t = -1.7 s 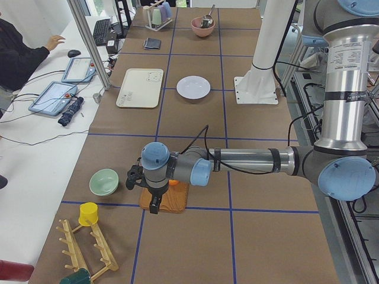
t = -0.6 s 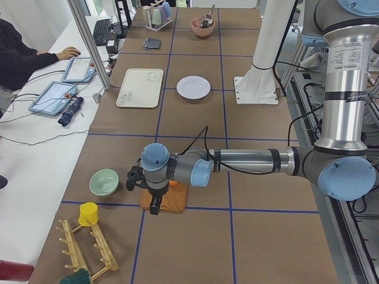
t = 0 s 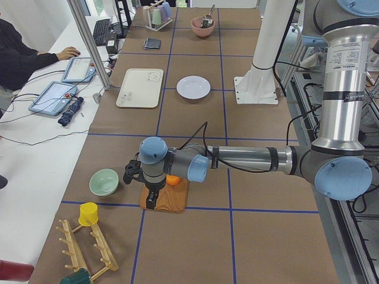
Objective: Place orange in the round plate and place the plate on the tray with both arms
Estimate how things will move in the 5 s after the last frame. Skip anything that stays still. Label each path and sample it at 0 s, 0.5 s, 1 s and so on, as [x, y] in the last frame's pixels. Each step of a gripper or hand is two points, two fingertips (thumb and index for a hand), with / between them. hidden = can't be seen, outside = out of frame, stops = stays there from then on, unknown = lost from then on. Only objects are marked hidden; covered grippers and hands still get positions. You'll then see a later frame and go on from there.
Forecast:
orange: [172, 177] [172, 177] [172, 177] [172, 177] [172, 177] [173, 178] [173, 179] [173, 176] [173, 171] [173, 167] [175, 132]
person's hand: [76, 56]/[81, 53] [76, 56]/[81, 53] [76, 56]/[81, 53] [76, 56]/[81, 53] [76, 56]/[81, 53] [88, 43]/[93, 40] [101, 30]/[105, 27] outside outside outside outside
robot's left gripper: [153, 205]/[160, 185] [148, 180]/[155, 163] [158, 171]/[161, 155] [165, 177]/[168, 161] [167, 181]/[170, 165] [168, 188]/[171, 172] [168, 188]/[171, 172] [169, 188]/[172, 172] [172, 188]/[174, 172] [173, 178]/[174, 165] [165, 127]/[166, 117]

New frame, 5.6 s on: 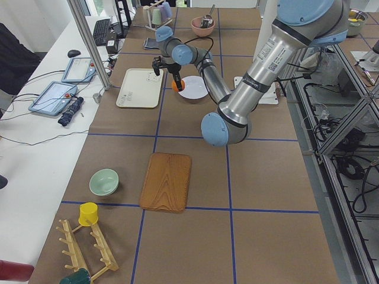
orange: [178, 85] [185, 85] [191, 85] [194, 87] [195, 88] [195, 88] [195, 88] [195, 88] hidden hidden hidden
robot's left gripper: [181, 91]/[179, 83] [189, 85]/[187, 78] [194, 90]/[192, 83] [195, 91]/[193, 84] [190, 88]/[188, 78] [171, 95]/[169, 84] [149, 101]/[149, 90] [142, 110]/[144, 98] [141, 111]/[144, 100] stops
robot's right gripper: [186, 5]/[186, 1] [186, 5]/[186, 2] [185, 6]/[186, 2] [185, 6]/[186, 2] [183, 7]/[183, 4] [174, 20]/[176, 17] [175, 43]/[178, 43] [185, 60]/[187, 62] [190, 68]/[192, 71] [191, 72]/[194, 75] [193, 76]/[195, 79]

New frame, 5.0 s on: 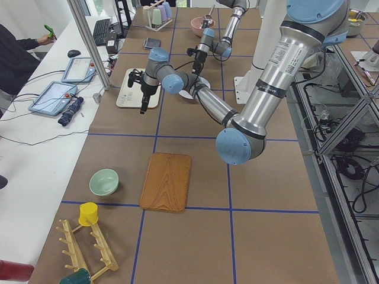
white round plate: [193, 87] [193, 87] [193, 87] [188, 86] [181, 83] [174, 82] [162, 82] [150, 83] [142, 83] stops
robot's left gripper: [142, 114]/[144, 102] [142, 114]/[145, 103] [142, 115]/[145, 104] [142, 116]/[145, 104] [142, 116]/[144, 105] [143, 118]/[145, 107] [143, 118]/[145, 107] [143, 119]/[145, 108] [144, 121]/[146, 110] [144, 122]/[146, 111] [142, 126]/[144, 114]
robot's right gripper: [193, 76]/[195, 79] [193, 77]/[195, 80] [193, 79]/[195, 82] [193, 82]/[194, 83] [190, 81]/[190, 82] [172, 76]/[172, 76] [152, 77]/[153, 77] [150, 79]/[150, 79] [145, 71]/[149, 72] [153, 62]/[158, 59] [168, 36]/[169, 29]

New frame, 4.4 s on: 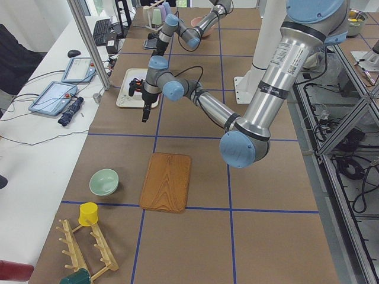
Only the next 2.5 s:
robot's left gripper: [144, 122]/[146, 111] [143, 124]/[145, 113] [135, 157]/[142, 142] [143, 199]/[150, 179] [154, 210]/[160, 189] [155, 210]/[159, 189]
robot's right gripper: [152, 64]/[158, 62] [165, 40]/[167, 34] [178, 17]/[177, 11] [183, 10]/[182, 6] [185, 9]/[184, 4] [186, 7]/[186, 2]

